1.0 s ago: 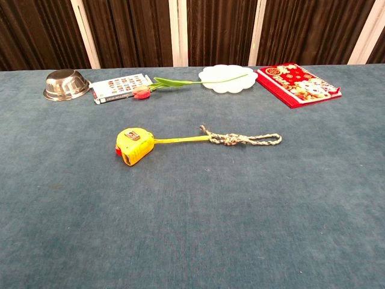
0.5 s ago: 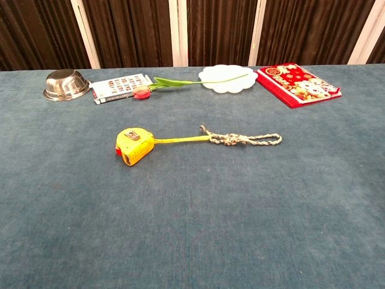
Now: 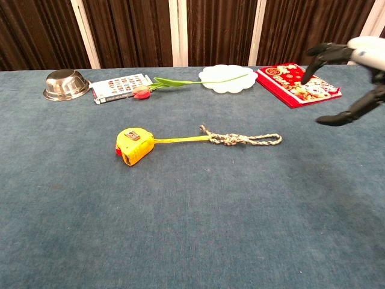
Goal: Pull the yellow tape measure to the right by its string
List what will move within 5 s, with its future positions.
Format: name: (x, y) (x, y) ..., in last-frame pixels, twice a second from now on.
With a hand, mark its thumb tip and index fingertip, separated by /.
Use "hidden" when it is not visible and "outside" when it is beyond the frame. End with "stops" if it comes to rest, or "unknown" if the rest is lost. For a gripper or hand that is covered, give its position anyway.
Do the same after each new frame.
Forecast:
yellow tape measure with string: (136, 145) (136, 145) (136, 145) (136, 145) (136, 145) (136, 145) (136, 145) (136, 145) (149, 144) (183, 144) (225, 143)
robot hand: (317, 120)/(303, 82) (286, 141)/(280, 119) (278, 147)/(275, 134) (274, 144)/(272, 136) (274, 146)/(273, 139) (273, 146)/(272, 140) (273, 144)/(273, 138) (275, 130)/(275, 124) (295, 115)/(295, 110) (335, 100)/(336, 95) outside

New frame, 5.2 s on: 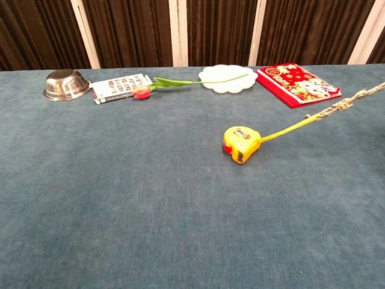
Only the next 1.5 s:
yellow tape measure with string: (242, 143) (298, 141) (326, 140) (345, 139)

